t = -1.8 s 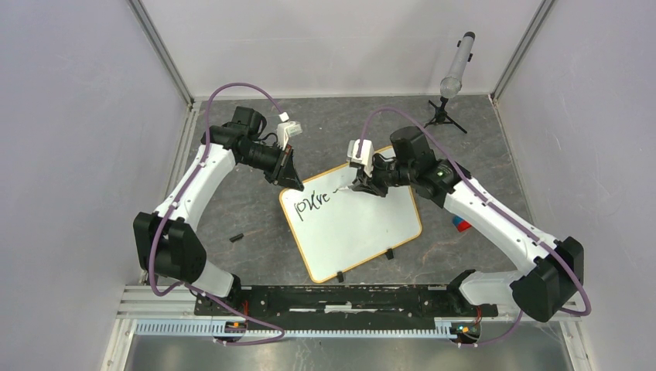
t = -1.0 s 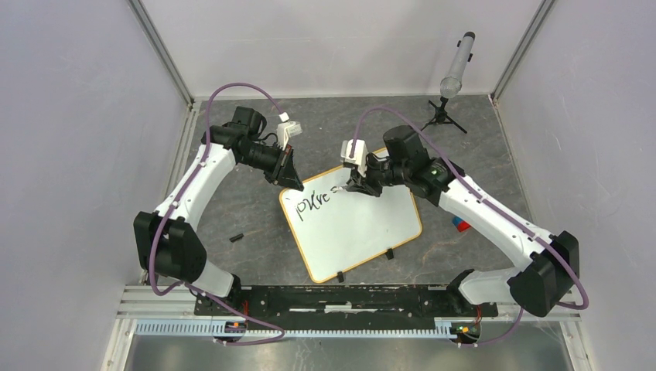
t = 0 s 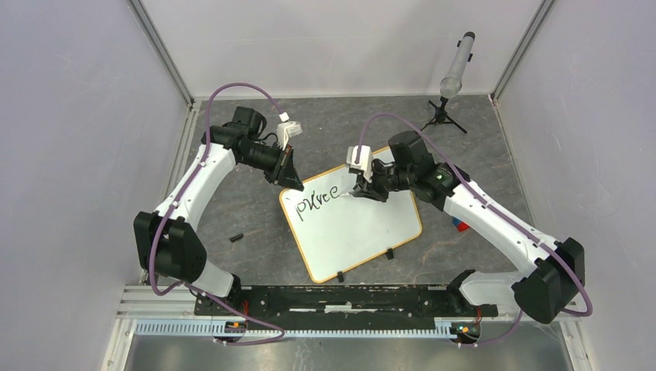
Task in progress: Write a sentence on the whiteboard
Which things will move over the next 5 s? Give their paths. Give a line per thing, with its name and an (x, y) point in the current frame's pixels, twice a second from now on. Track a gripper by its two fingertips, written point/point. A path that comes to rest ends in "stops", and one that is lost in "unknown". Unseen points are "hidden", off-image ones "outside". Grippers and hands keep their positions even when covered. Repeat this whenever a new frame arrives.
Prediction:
robot's right gripper: (354, 191)/(354, 189) (358, 182)/(358, 180) (356, 181)/(356, 180) (356, 189)/(356, 187) (358, 184)/(359, 183) (358, 180)/(359, 179) (360, 186)/(361, 184) (361, 182)/(362, 180) (360, 181)/(361, 180) (362, 180)/(362, 178) (363, 185)/(364, 183)

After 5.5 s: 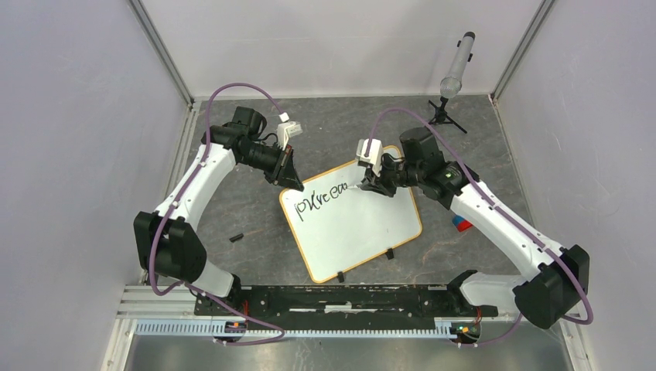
white marker pen: (363, 185) (362, 182) (365, 180) (366, 180) (368, 185) (367, 182) (369, 177) (372, 179) (373, 181) (375, 177) (376, 174)
robot's right gripper: (362, 184)/(363, 182) (363, 179)/(363, 178) (364, 180)/(365, 178) (365, 178)/(366, 176) (367, 182)/(368, 181) (366, 180)/(366, 179) (369, 175)/(369, 173) (372, 181)/(372, 180) (372, 179)/(373, 177) (373, 177)/(374, 176) (376, 171)/(377, 169)

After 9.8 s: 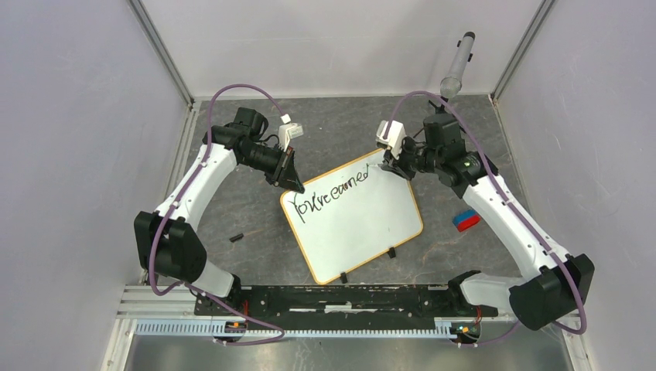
white marker pen: (383, 166) (386, 173) (385, 179) (372, 188) (355, 210) (344, 223) (337, 230) (331, 237) (334, 231) (339, 223) (337, 223)
robot's right gripper: (383, 164)/(384, 163) (385, 175)/(386, 174) (385, 176)/(385, 174) (372, 186)/(372, 184) (352, 209)/(352, 207) (343, 229)/(343, 227) (334, 234)/(334, 232) (331, 236)/(331, 234) (333, 232)/(333, 230) (341, 224)/(341, 223) (334, 221)/(334, 220)

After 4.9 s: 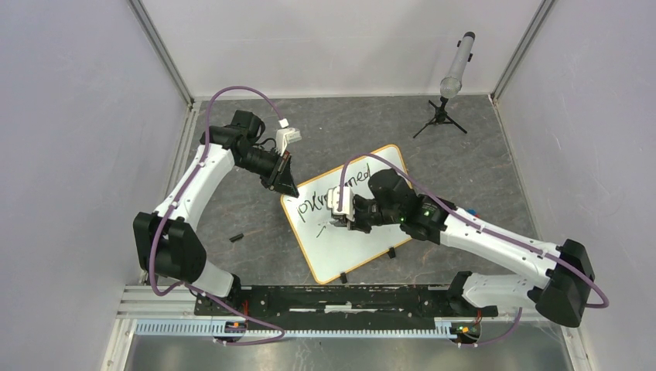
white marker pen: (336, 222) (339, 225) (342, 228) (343, 226) (342, 219) (344, 228) (345, 230) (345, 222) (348, 225) (351, 227) (350, 222)
robot's right gripper: (335, 221)/(335, 219) (335, 222)/(335, 220) (342, 233)/(342, 231) (341, 221)/(341, 219) (341, 216)/(341, 214) (346, 228)/(346, 226) (346, 228)/(346, 226) (345, 220)/(345, 219) stops

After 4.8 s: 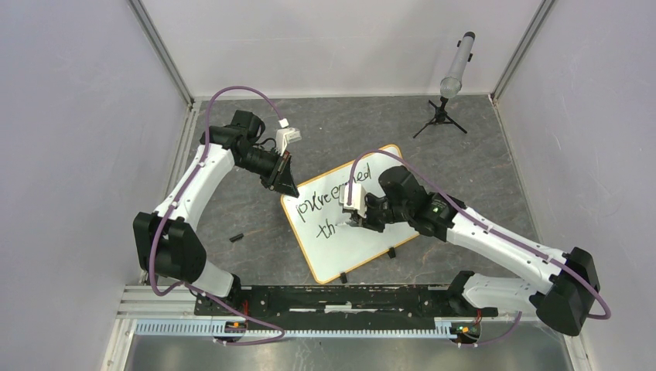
white marker pen: (351, 222) (350, 221) (354, 218) (356, 226) (352, 213) (349, 214) (353, 214) (360, 212) (357, 216) stops

